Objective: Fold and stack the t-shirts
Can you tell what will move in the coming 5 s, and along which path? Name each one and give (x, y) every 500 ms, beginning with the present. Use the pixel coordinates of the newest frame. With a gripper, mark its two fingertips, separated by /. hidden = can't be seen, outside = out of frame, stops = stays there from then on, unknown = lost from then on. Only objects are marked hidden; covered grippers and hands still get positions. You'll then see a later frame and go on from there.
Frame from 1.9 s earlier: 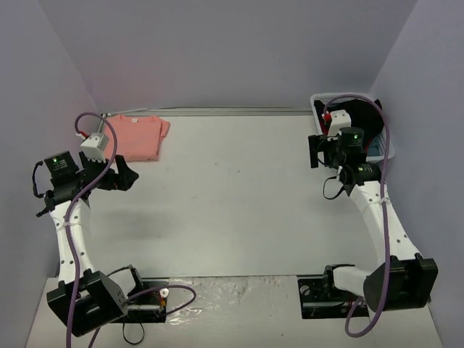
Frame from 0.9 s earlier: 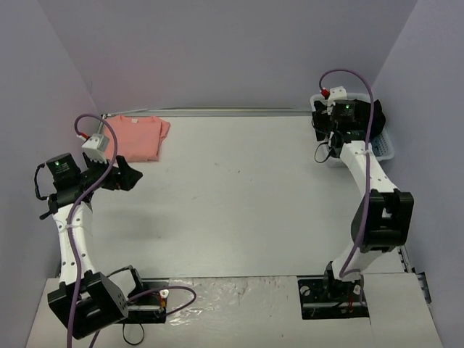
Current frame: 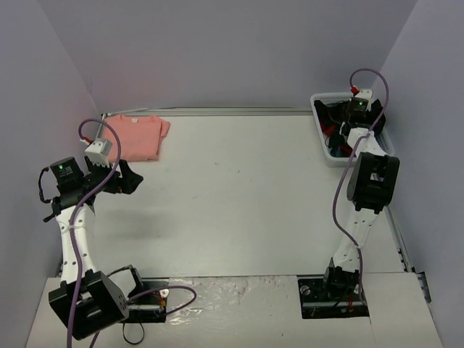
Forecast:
black t-shirt: (354, 121) (352, 121) (349, 122) (343, 122) (318, 130) (256, 159) (218, 182) (210, 190) stops
white laundry basket: (352, 129) (351, 129) (348, 130) (342, 131) (342, 131) (342, 131) (342, 131) (343, 131) (347, 130) stops
red t-shirt: (345, 134) (345, 134) (341, 135) (336, 136) (336, 136) (336, 136) (336, 136) (336, 136) (341, 135) stops
blue-grey t-shirt: (351, 131) (350, 131) (347, 132) (341, 133) (341, 133) (341, 133) (341, 133) (342, 133) (346, 132) stops
right gripper: (347, 128)/(344, 114) (347, 125)/(345, 117) (341, 124)/(339, 119) (330, 122)/(328, 117) (323, 117)/(321, 109) (303, 126)/(296, 109) (290, 147)/(280, 122) (291, 162)/(281, 137) (298, 159)/(288, 135) (275, 188)/(258, 168) (268, 199)/(254, 184)

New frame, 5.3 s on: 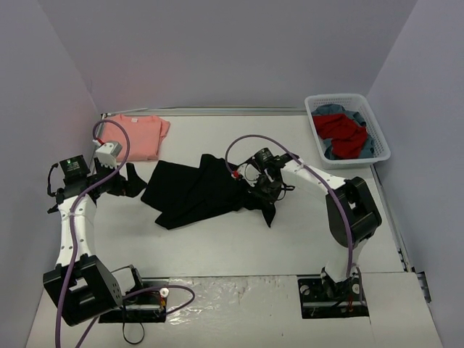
black t-shirt: (210, 190) (213, 189) (216, 188) (219, 187) (220, 187) (226, 177) (231, 159) (230, 156) (236, 160) (237, 148) (236, 174)
left gripper: (146, 184)/(131, 163) (150, 190)/(142, 167) (154, 196)/(154, 172) (158, 201)/(164, 177) (161, 199)/(166, 185) (159, 176)/(162, 169) (144, 143)/(147, 139) (131, 144)/(134, 141) (132, 147)/(135, 143) (128, 126)/(131, 122) (122, 163)/(124, 158)
right gripper: (265, 204)/(253, 192) (272, 193)/(266, 187) (281, 181)/(277, 176) (288, 172)/(285, 167) (287, 172)/(283, 167) (292, 157)/(288, 153) (310, 133)/(307, 129) (330, 127)/(327, 123) (342, 125)/(339, 121) (348, 107)/(346, 103) (359, 115)/(356, 111)

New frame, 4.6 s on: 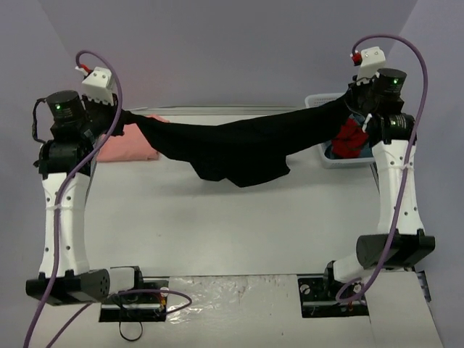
black t-shirt: (237, 144) (236, 184) (238, 173) (250, 179) (251, 187) (244, 196) (238, 203) (238, 203) (238, 203) (227, 190) (216, 176)
left gripper: (127, 120)/(129, 115) (120, 177)/(123, 172) (131, 168)/(133, 163) (165, 194)/(168, 189) (182, 197)/(188, 186) (189, 186)/(198, 166) (195, 175)/(208, 149) (198, 171)/(212, 150) (200, 167)/(206, 160) (171, 142)/(175, 138) (136, 135)/(139, 131)
right gripper: (349, 102)/(347, 97) (362, 119)/(359, 115) (343, 127)/(341, 122) (340, 128)/(337, 124) (333, 135)/(330, 131) (325, 146)/(322, 141) (317, 156)/(314, 151) (311, 159)/(308, 155) (309, 160)/(306, 156) (315, 153)/(312, 148) (323, 142)/(320, 138)

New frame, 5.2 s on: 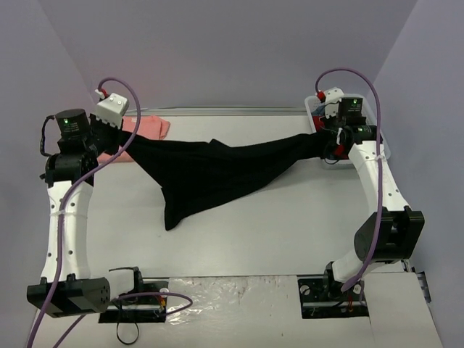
black t-shirt: (212, 170) (216, 177) (221, 184) (227, 187) (231, 180) (238, 198) (239, 204) stops
left gripper: (120, 140)/(123, 136) (118, 154)/(120, 149) (108, 152)/(110, 148) (119, 152)/(122, 149) (125, 157)/(131, 150) (124, 205)/(139, 187) (133, 213)/(154, 197) (167, 192)/(186, 178) (202, 178)/(216, 156) (218, 169)/(232, 150) (227, 169)/(239, 149)
right gripper: (327, 136)/(324, 132) (336, 145)/(333, 141) (343, 149)/(341, 144) (334, 140)/(332, 136) (335, 131)/(332, 127) (337, 159)/(334, 155) (333, 164)/(330, 160) (325, 166)/(322, 161) (318, 169)/(314, 165) (310, 173)/(307, 170) (307, 175)/(303, 172)

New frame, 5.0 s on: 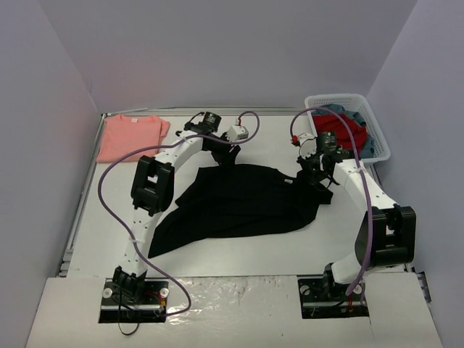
black t-shirt: (236, 205) (236, 205) (236, 205) (233, 202) (221, 188) (218, 189) (218, 164) (218, 138) (226, 131) (231, 160) (235, 169)
left gripper: (227, 169)/(239, 149) (231, 170)/(245, 152) (231, 168)/(237, 161) (224, 160)/(228, 157) (190, 126)/(194, 123) (148, 158)/(151, 154) (135, 135)/(138, 131) (123, 112)/(125, 107) (89, 128)/(91, 122) (119, 127)/(122, 122) (141, 116)/(145, 113)
right gripper: (307, 175)/(303, 172) (307, 177)/(303, 173) (307, 178)/(303, 175) (307, 176)/(304, 172) (314, 164)/(311, 160) (334, 161)/(331, 156) (343, 131)/(341, 126) (353, 102)/(351, 97) (383, 117)/(380, 112) (351, 113)/(348, 108) (328, 100)/(325, 96)

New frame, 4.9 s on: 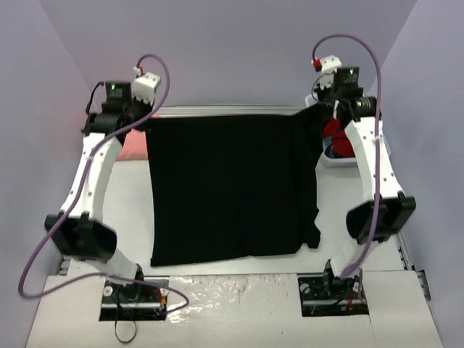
black t-shirt: (235, 185) (238, 114) (238, 154) (238, 177) (238, 178) (239, 180) (243, 185) (245, 189) stops
left gripper: (144, 126)/(148, 123) (127, 97)/(133, 90) (125, 182)/(142, 168) (133, 210)/(152, 196) (150, 183)/(160, 175) (158, 175)/(162, 171) (162, 176)/(166, 173) (165, 176)/(169, 173) (167, 172)/(171, 170) (173, 168)/(177, 165) (176, 165)/(180, 162)
right gripper: (323, 109)/(320, 104) (347, 83)/(344, 74) (346, 150)/(341, 126) (334, 173)/(325, 146) (309, 159)/(301, 145) (302, 168)/(297, 164) (312, 186)/(308, 182) (320, 192)/(316, 188) (315, 165)/(311, 161) (301, 150)/(297, 147) (293, 151)/(289, 148)

